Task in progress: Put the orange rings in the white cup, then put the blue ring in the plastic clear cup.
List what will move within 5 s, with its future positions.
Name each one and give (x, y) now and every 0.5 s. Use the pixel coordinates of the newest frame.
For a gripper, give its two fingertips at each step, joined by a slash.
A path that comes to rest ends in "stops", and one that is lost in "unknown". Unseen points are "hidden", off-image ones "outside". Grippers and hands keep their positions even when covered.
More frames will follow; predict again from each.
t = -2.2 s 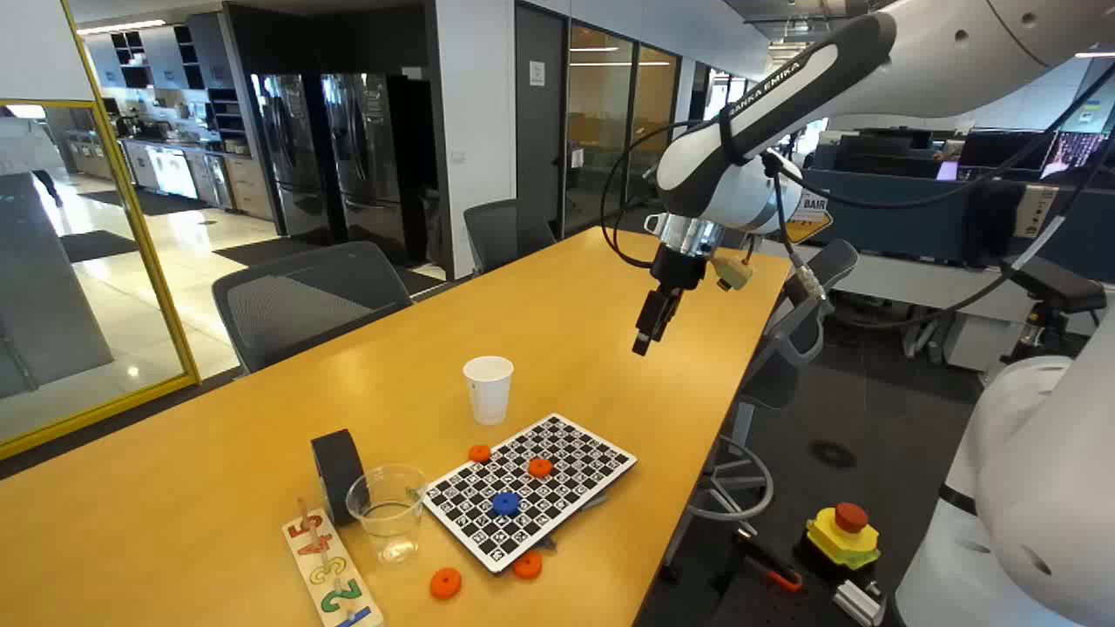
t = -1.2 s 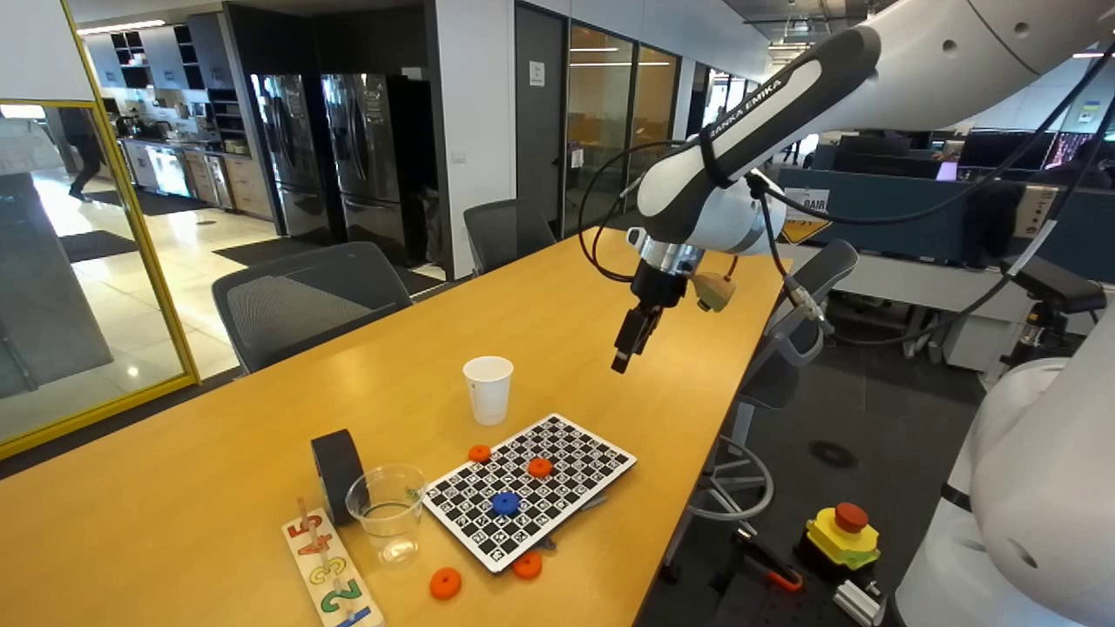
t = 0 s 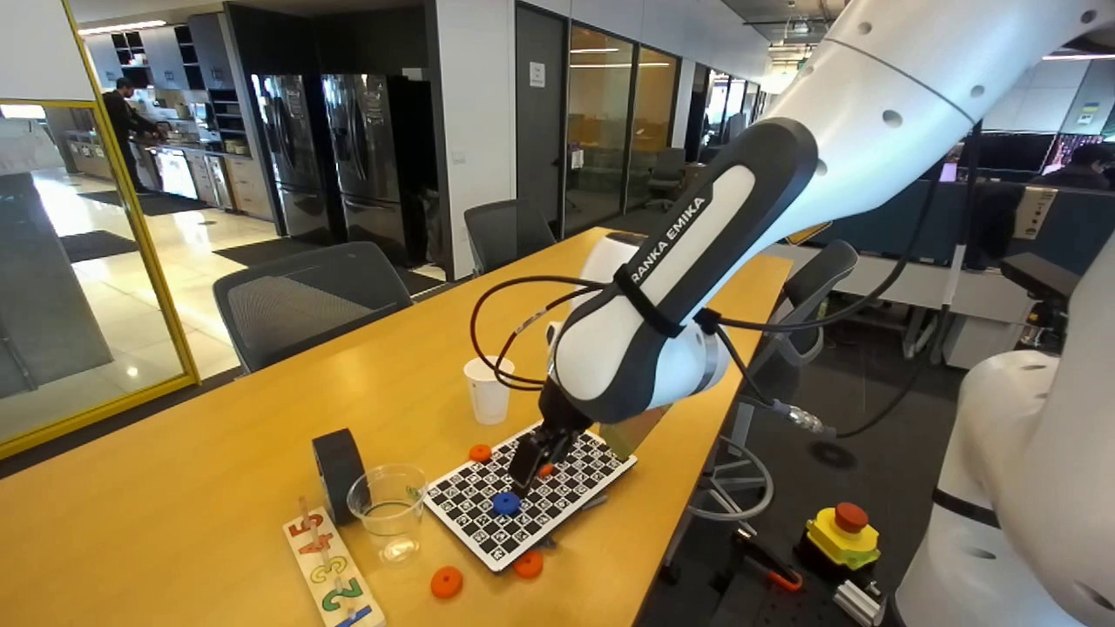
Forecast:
gripper: (555, 459)/(521, 492) (549, 502)/(508, 538) (546, 515)/(502, 552) (546, 522)/(503, 562) (535, 521)/(491, 560) (544, 523)/(499, 561) (547, 529)/(501, 568) (549, 543)/(501, 583) stops

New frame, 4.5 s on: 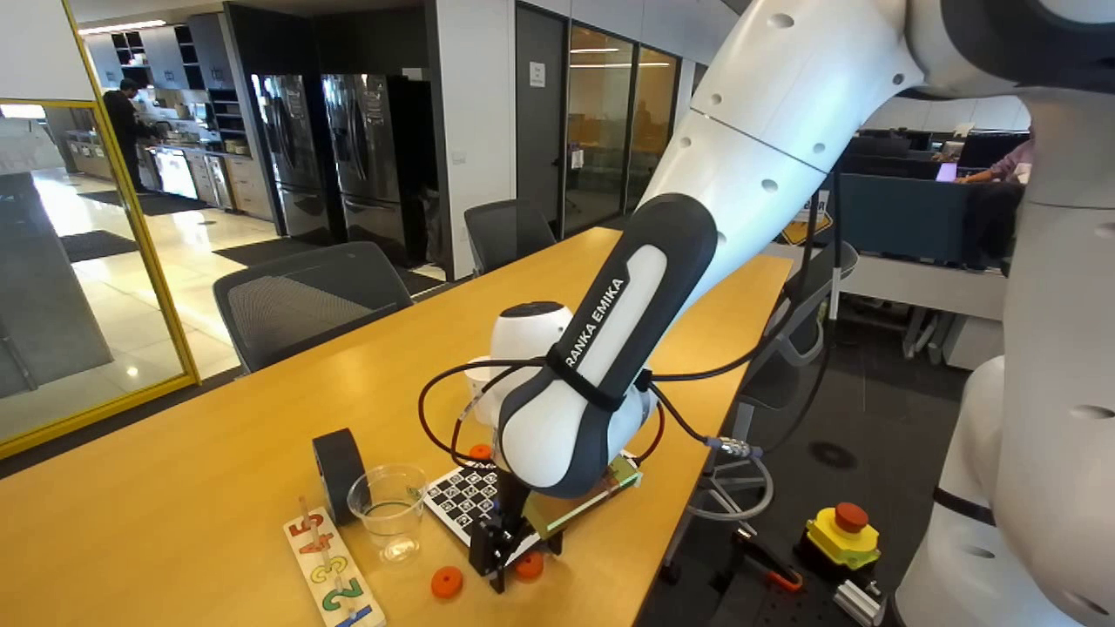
orange ring: (526, 564) (526, 564) (526, 565) (528, 566) (530, 568) (545, 566) (541, 496) (524, 390) (503, 361) (489, 358) (486, 359)
gripper: (552, 551)/(500, 587) (553, 547)/(500, 582) (552, 548)/(503, 582) (540, 560)/(517, 577) (543, 562)/(519, 578) (561, 569)/(538, 587) (556, 496)/(534, 512) (538, 385)/(518, 395) (512, 358)/(495, 366) (498, 355)/(482, 362) (494, 357)/(477, 364)

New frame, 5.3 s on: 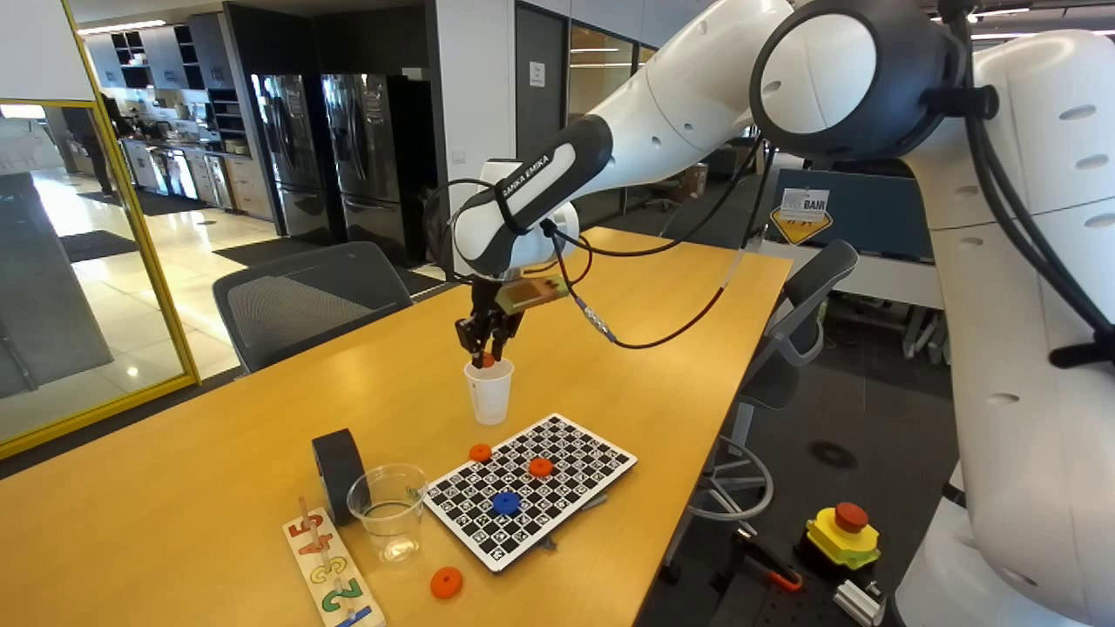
gripper: (496, 359)/(480, 366) (507, 355)/(477, 368) (500, 371)/(464, 388) (502, 408)/(462, 432) (503, 419)/(461, 442) (506, 428)/(464, 450) (499, 433)/(457, 454) (497, 435)/(455, 456) (498, 435)/(456, 456) (501, 438)/(459, 459) (497, 445)/(466, 461)

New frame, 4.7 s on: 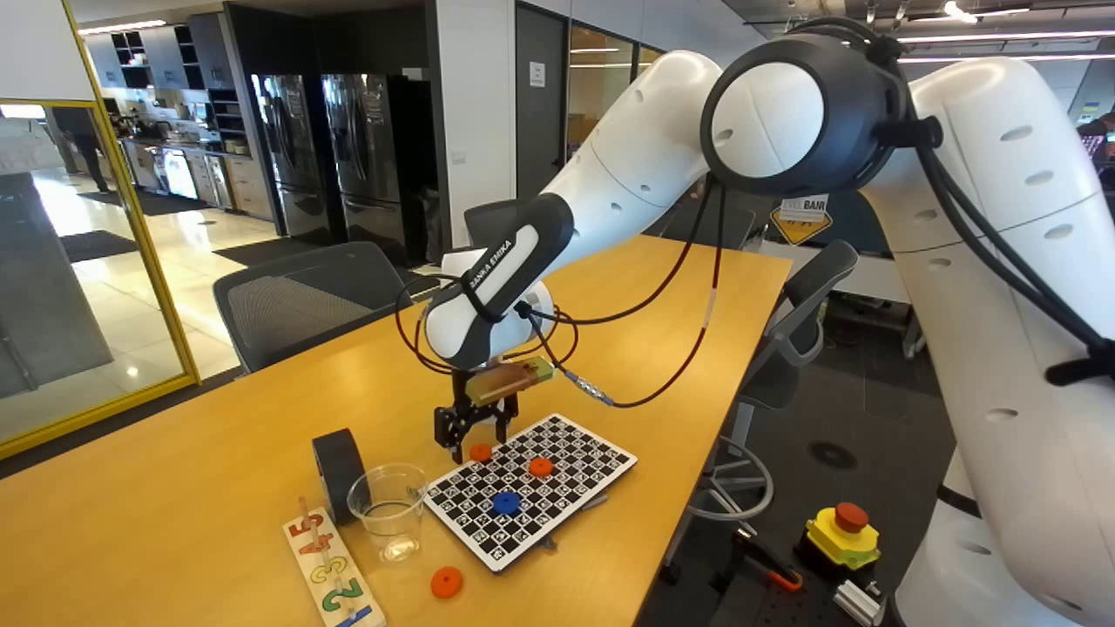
orange ring: (479, 453) (481, 451) (477, 448) (463, 405) (471, 387) (481, 371) (491, 355) hidden hidden hidden hidden
gripper: (501, 441)/(461, 461) (492, 447)/(471, 457) (487, 443)/(468, 452) (472, 401)/(454, 409) (477, 367)/(459, 374) (499, 354)/(481, 360) (499, 353)/(481, 358) (509, 349)/(473, 360) (522, 359)/(482, 374) (549, 398)/(508, 418) (568, 429)/(527, 451)

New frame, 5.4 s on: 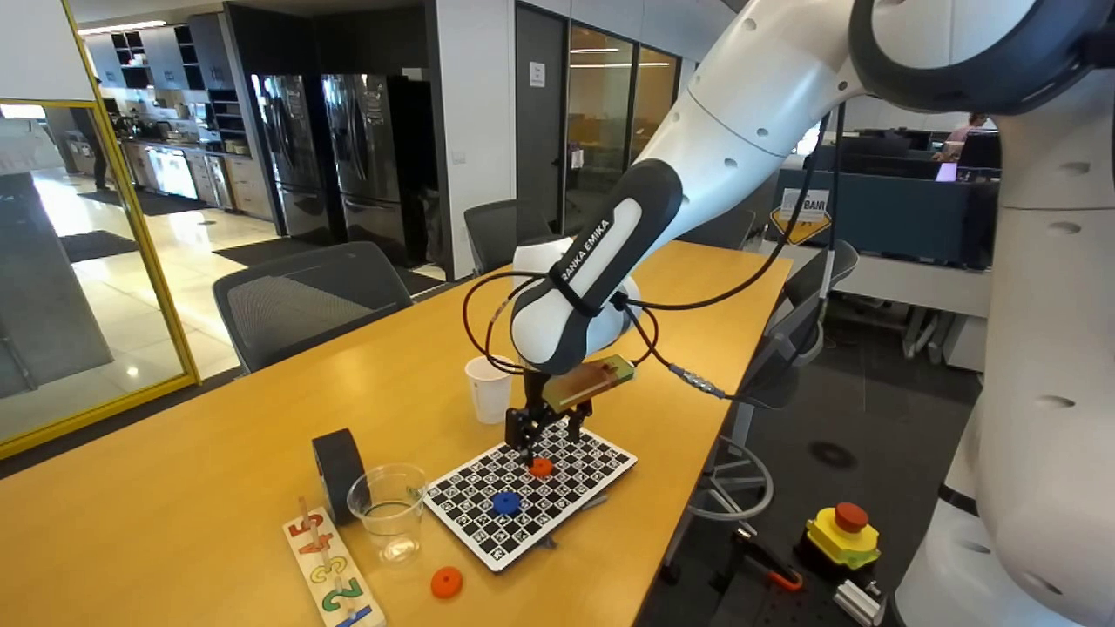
orange ring: (540, 467) (540, 467) (540, 467) (541, 464) (538, 448) (525, 397) (511, 360) (501, 352) hidden hidden hidden
gripper: (572, 441)/(531, 464) (568, 447)/(527, 470) (565, 451)/(524, 474) (555, 460)/(533, 472) (548, 451)/(529, 460) (534, 393)/(516, 400) (520, 356)/(502, 362) (509, 351)/(492, 357) (512, 353)/(488, 362) (516, 356)/(479, 369) (520, 398)/(483, 418)

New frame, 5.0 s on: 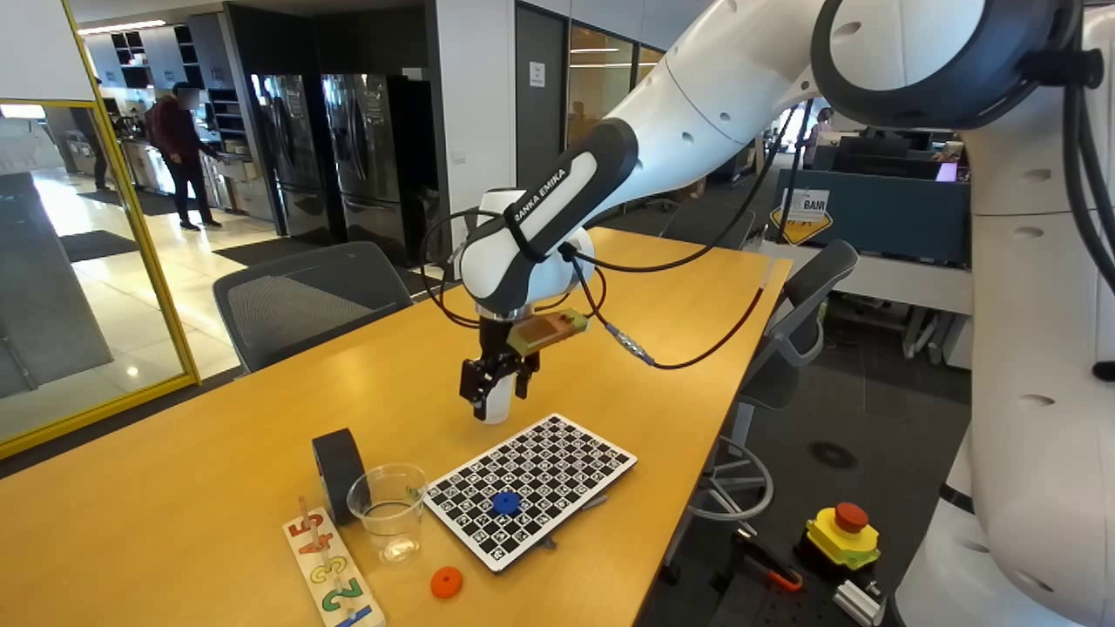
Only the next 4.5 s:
blue ring: (505, 503) (505, 503) (505, 503) (505, 503) (505, 503) (506, 503) (507, 501) (508, 499) (500, 480) (473, 456)
gripper: (520, 398)/(483, 418) (535, 444)/(496, 471) (537, 469)/(498, 500) (535, 476)/(497, 509) (533, 476)/(495, 511) (532, 479)/(495, 514) (529, 480)/(493, 515) (519, 491)/(502, 507) (512, 479)/(495, 495) (483, 443)/(467, 460)

